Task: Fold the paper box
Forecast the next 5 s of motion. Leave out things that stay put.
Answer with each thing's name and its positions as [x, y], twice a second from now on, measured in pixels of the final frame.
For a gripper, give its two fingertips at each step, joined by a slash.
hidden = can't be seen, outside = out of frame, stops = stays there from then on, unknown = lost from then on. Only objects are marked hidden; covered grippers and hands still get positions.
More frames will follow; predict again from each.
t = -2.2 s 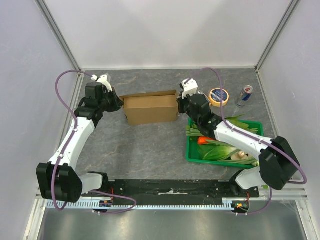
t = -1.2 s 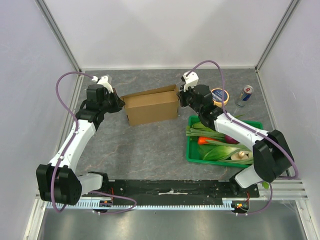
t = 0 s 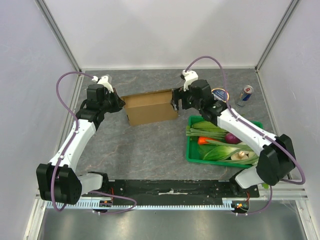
robot's left gripper: [125, 103]/[125, 103] [125, 103]/[125, 103] [124, 104]/[127, 103] [114, 104]/[122, 101] [117, 97]/[123, 93] [119, 106]/[127, 104] [124, 103]/[125, 103] [126, 104]/[126, 104] [123, 108]/[136, 106] [122, 102]/[129, 99] [124, 104]/[129, 102]
robot's right gripper: [172, 101]/[185, 96] [172, 85]/[182, 93] [172, 92]/[178, 97] [172, 92]/[178, 97] [172, 92]/[179, 97] [172, 92]/[179, 97] [172, 92]/[178, 97] [172, 92]/[179, 96] [170, 93]/[178, 97] stops

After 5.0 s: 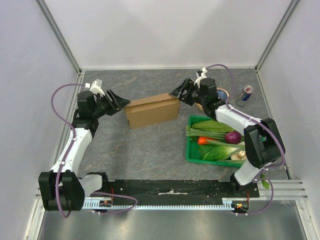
robot's left gripper: [124, 104]/[129, 101] [125, 109]/[130, 105] [120, 114]/[126, 110] [125, 110]/[128, 107] [128, 110]/[128, 110] [127, 109]/[128, 108] [127, 108]/[128, 108] [126, 109]/[132, 106] [120, 113]/[128, 108] [131, 117]/[132, 115] [125, 113]/[126, 112]
robot's right gripper: [170, 94]/[177, 98] [170, 94]/[177, 98] [169, 94]/[177, 98] [169, 94]/[177, 98] [171, 94]/[178, 97] [175, 94]/[183, 97] [179, 99]/[181, 100] [179, 98]/[181, 99] [179, 98]/[181, 99] [179, 98]/[181, 98] [177, 103]/[179, 103]

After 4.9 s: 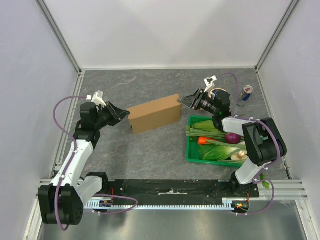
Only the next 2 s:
brown cardboard box: [154, 114] [147, 116] [144, 119] stops
robot's left gripper: [126, 113]/[128, 113] [117, 114]/[118, 113] [111, 135]/[117, 129] [115, 122]/[122, 117] [126, 102]/[132, 105]
robot's right gripper: [178, 102]/[180, 102] [172, 113]/[174, 112] [171, 136]/[172, 135] [175, 128]/[182, 126] [198, 105]/[213, 99]

